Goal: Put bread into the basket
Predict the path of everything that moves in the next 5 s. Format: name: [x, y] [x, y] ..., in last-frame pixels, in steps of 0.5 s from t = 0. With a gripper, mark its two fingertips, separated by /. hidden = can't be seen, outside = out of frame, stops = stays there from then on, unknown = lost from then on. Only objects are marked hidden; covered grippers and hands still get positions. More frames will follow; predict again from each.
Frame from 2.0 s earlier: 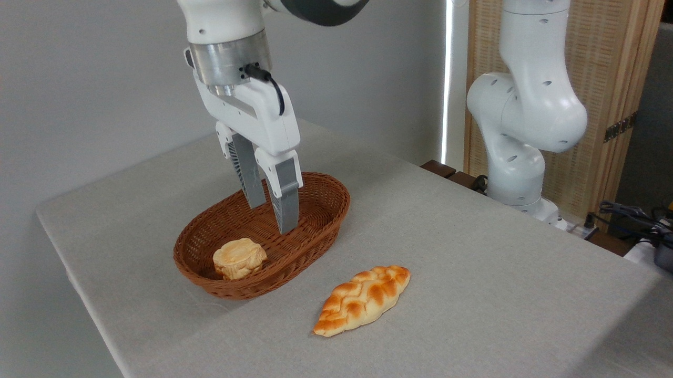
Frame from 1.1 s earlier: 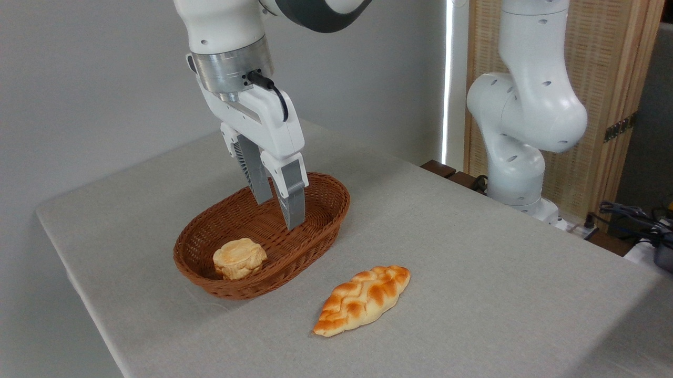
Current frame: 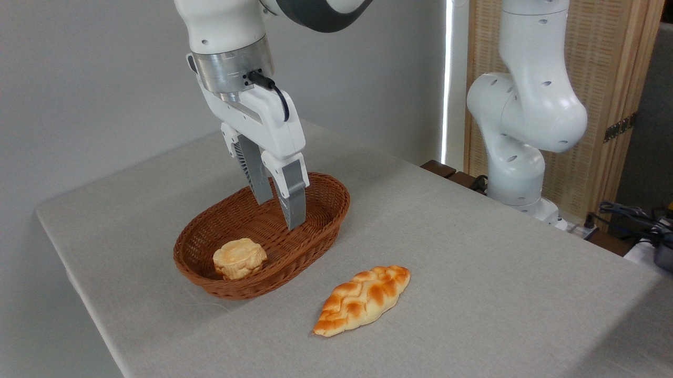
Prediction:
robot gripper: [265, 201]/[297, 226] [266, 203]/[298, 229] [257, 209]/[289, 235] [256, 211]/[287, 238] [257, 213]/[289, 240] stops

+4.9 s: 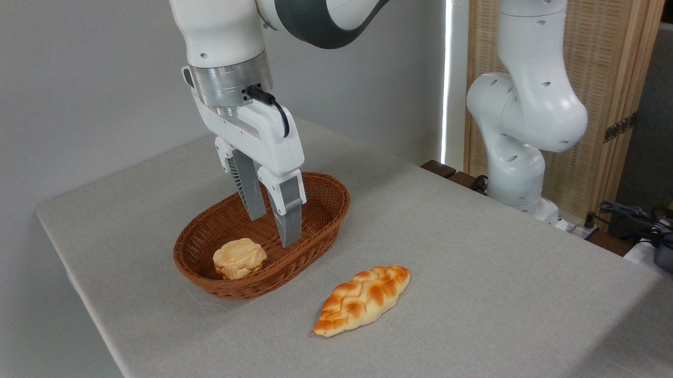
robot gripper: [259, 216]/[291, 244] [259, 216]/[291, 244] [259, 216]/[291, 244] [259, 216]/[291, 244] [259, 216]/[291, 244] [259, 216]/[291, 244] [259, 216]/[291, 244] [267, 215]/[299, 242] [303, 240]/[335, 268] [329, 273]/[359, 299] [336, 283]/[364, 308]

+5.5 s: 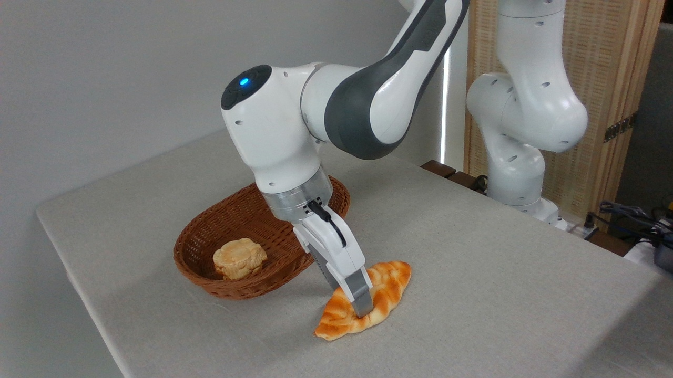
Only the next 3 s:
braided golden bread loaf: [365, 300] [362, 301] [337, 276] [287, 221] [271, 211] [274, 229] [274, 233]
robot gripper: [340, 288]/[365, 312] [348, 296]/[357, 303] [324, 268]/[333, 275] [276, 215]/[284, 221] [262, 206]/[269, 212] [257, 207]/[276, 226] [236, 196]/[262, 220]

